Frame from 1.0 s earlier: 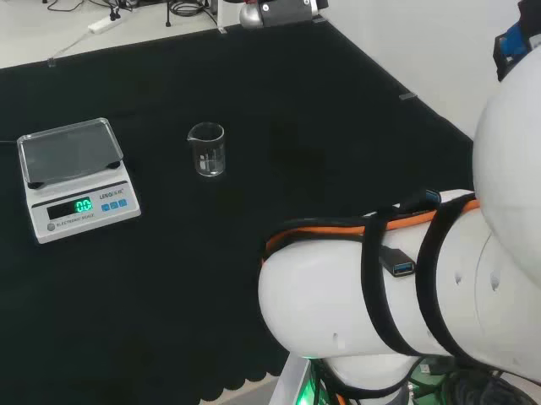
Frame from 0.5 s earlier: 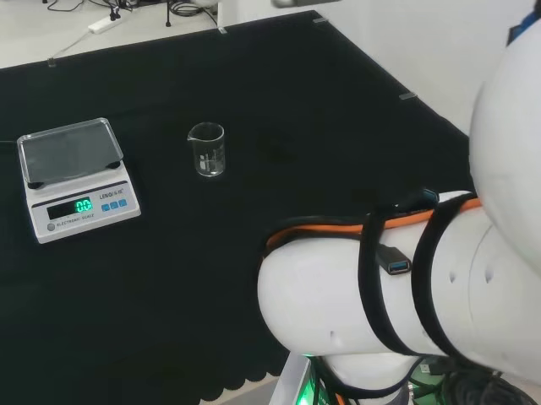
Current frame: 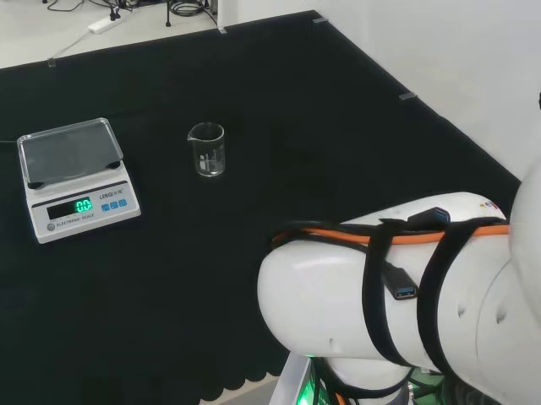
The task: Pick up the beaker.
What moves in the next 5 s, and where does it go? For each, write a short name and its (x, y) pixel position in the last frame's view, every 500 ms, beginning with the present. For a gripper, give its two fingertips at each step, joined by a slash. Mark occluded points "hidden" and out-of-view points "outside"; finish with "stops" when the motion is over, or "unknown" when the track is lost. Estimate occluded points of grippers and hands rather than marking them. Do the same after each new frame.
robot gripper with white fingers: outside outside (179, 68)/(189, 52) (171, 91)/(182, 76) (174, 107)/(185, 89) (177, 125)/(188, 105) (175, 137)/(187, 117) (173, 155)/(186, 134) (181, 166)/(192, 143) (188, 167)/(199, 143) (195, 167)/(204, 143)

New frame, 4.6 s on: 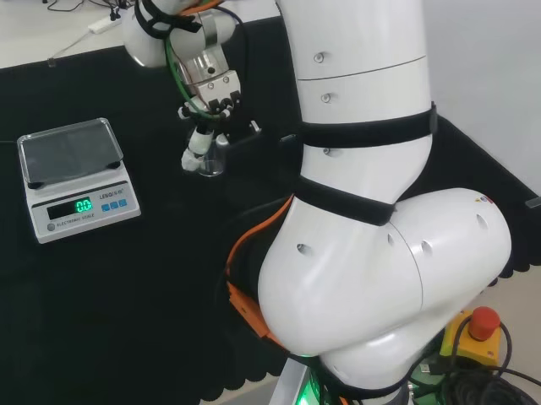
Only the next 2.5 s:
clear glass beaker: (208, 149) (208, 150) (208, 151) (206, 149) (203, 134) (198, 119)
robot gripper with white fingers: (189, 167)/(200, 143) (196, 167)/(205, 143) (201, 166)/(208, 143) (197, 163)/(206, 143) (192, 148)/(202, 128) (187, 132)/(197, 113)

